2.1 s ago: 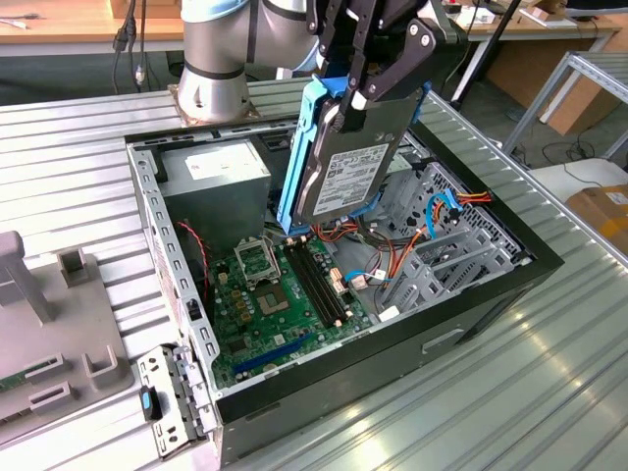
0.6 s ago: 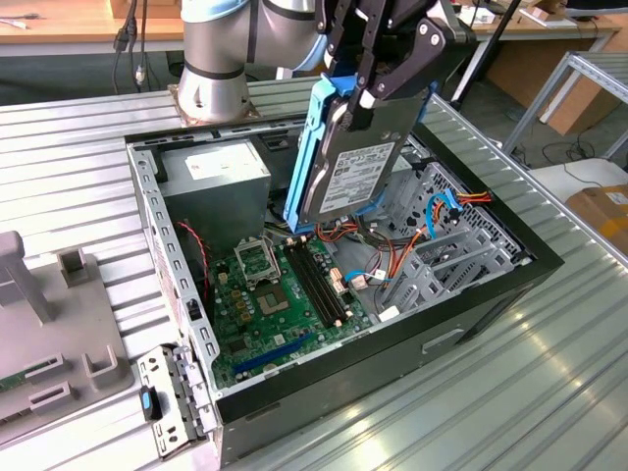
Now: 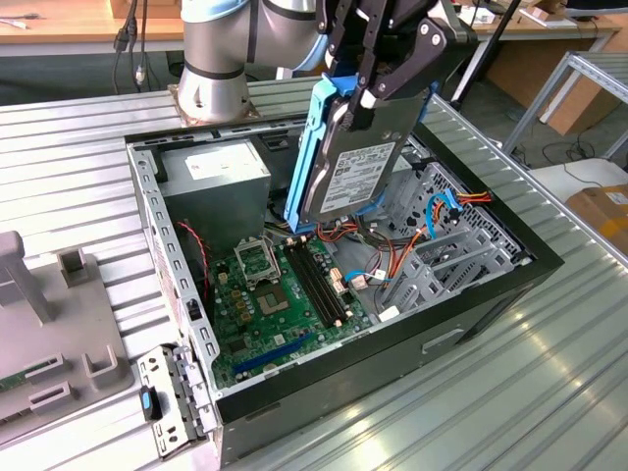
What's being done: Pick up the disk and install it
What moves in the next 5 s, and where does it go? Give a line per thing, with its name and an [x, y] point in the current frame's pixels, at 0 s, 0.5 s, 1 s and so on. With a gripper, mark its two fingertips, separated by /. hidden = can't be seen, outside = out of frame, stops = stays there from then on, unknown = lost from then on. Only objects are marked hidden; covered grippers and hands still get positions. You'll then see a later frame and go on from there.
hard disk in blue caddy: [359, 148] [363, 147] [370, 145] [379, 144] [383, 147] [387, 149] [391, 152] [395, 154] [400, 154] [406, 153] [411, 151]
gripper: [338, 105]/[356, 126] [341, 105]/[359, 126] [348, 103]/[366, 124] [357, 102]/[375, 123] [372, 113]/[391, 134] [373, 113]/[392, 134] [373, 113]/[392, 134] [374, 113]/[394, 134] [376, 112]/[396, 134] [384, 111]/[403, 132] [392, 109]/[411, 130]

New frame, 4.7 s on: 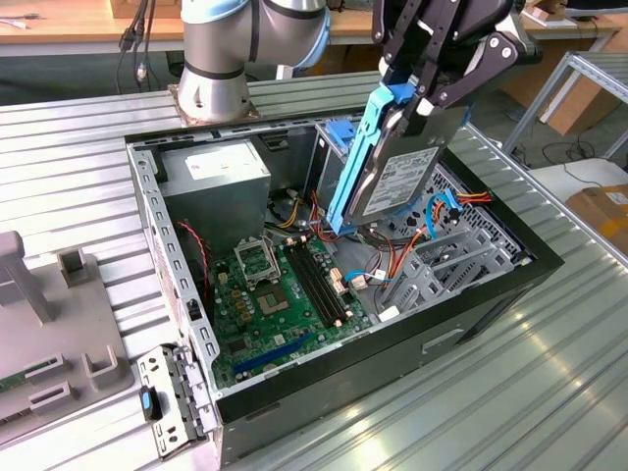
hard disk in blue caddy: [408, 152] [413, 151] [418, 150] [424, 148] [430, 146] [436, 144] [445, 142] [456, 142] [469, 151] [478, 156] [486, 159]
gripper: [387, 110]/[406, 131] [395, 109]/[414, 129] [399, 108]/[418, 128] [401, 108]/[420, 128] [408, 106]/[428, 126] [416, 104]/[435, 123] [421, 102]/[440, 122] [435, 102]/[455, 121] [451, 114]/[471, 134] [461, 122]/[482, 143] [475, 122]/[497, 142]

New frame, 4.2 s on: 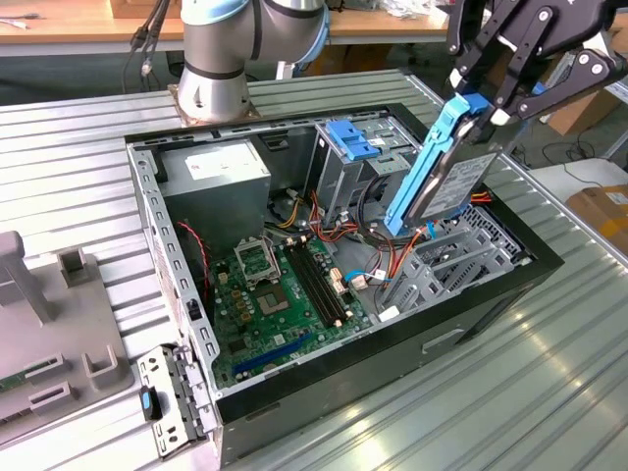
hard disk in blue caddy: [474, 155] [481, 157] [489, 160] [496, 162] [503, 164] [509, 167] [512, 171] [510, 173] [508, 176] [507, 179] [505, 183]
gripper: [455, 117]/[475, 137] [464, 123]/[485, 144] [481, 121]/[502, 141] [497, 122]/[519, 141] [500, 125]/[520, 145] [502, 128]/[522, 147] [503, 132]/[523, 152] [502, 134]/[522, 154] [501, 136]/[520, 155] [498, 141]/[516, 161] [495, 145]/[513, 165]

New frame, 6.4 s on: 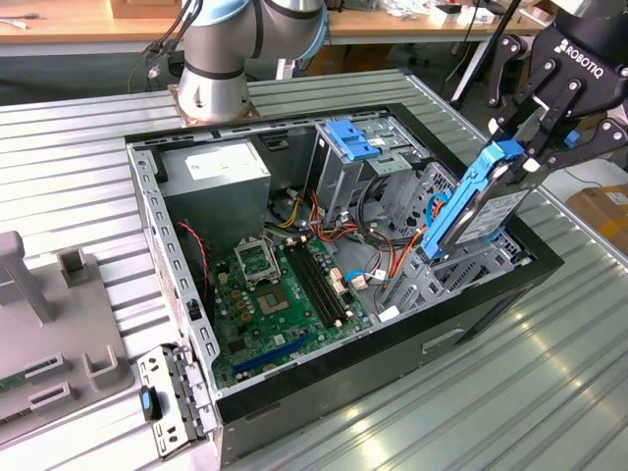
hard disk in blue caddy: [499, 193] [499, 194] [498, 194] [495, 196] [495, 197] [491, 203] [486, 210] [482, 215] [478, 220] [474, 225] [471, 229]
gripper: [491, 157]/[509, 177] [490, 158]/[508, 178] [489, 158]/[508, 178] [487, 160]/[505, 180] [487, 161]/[505, 180] [483, 166]/[501, 186] [478, 175]/[495, 195] [474, 184]/[491, 203] [473, 185]/[490, 205] [469, 192]/[485, 211] [465, 199]/[480, 218]

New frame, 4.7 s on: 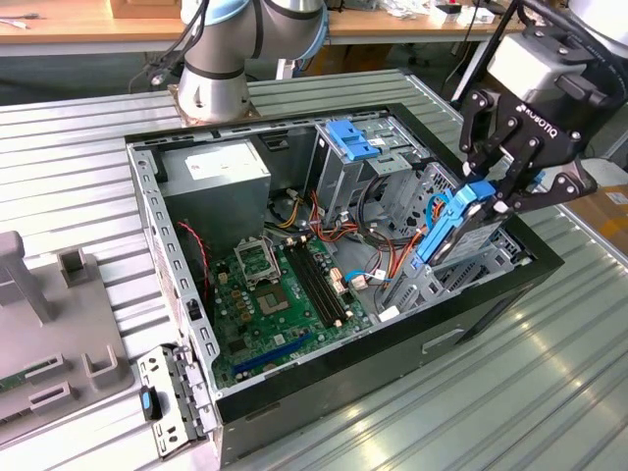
hard disk in blue caddy: [473, 227] [470, 231] [466, 235] [463, 239] [456, 246] [450, 253] [443, 259] [436, 266] stops
gripper: [467, 195]/[483, 214] [465, 199]/[480, 218] [462, 203]/[477, 222] [458, 209]/[473, 228] [456, 207]/[475, 230] [455, 207]/[475, 231] [456, 207]/[475, 231] [459, 204]/[479, 228] [458, 199]/[478, 222] [457, 188]/[476, 209] [457, 188]/[475, 209]

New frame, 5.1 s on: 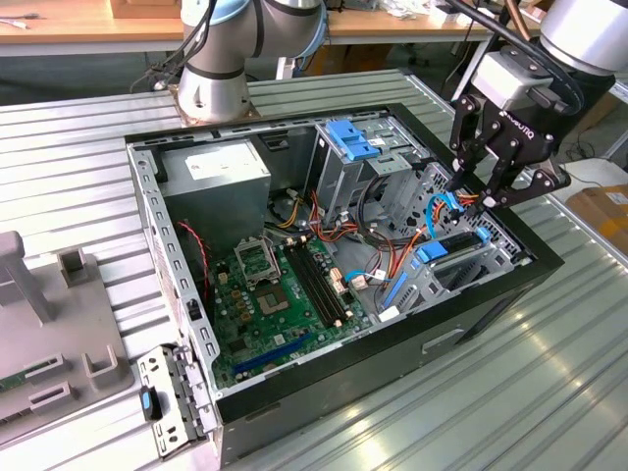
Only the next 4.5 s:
gripper: [457, 188]/[475, 209] [457, 188]/[475, 209] [461, 186]/[480, 207] [462, 185]/[482, 206] [461, 186]/[483, 206] [462, 186]/[484, 206] [463, 186]/[486, 205] [470, 183]/[492, 202] [478, 180]/[501, 198] [482, 179]/[504, 197]

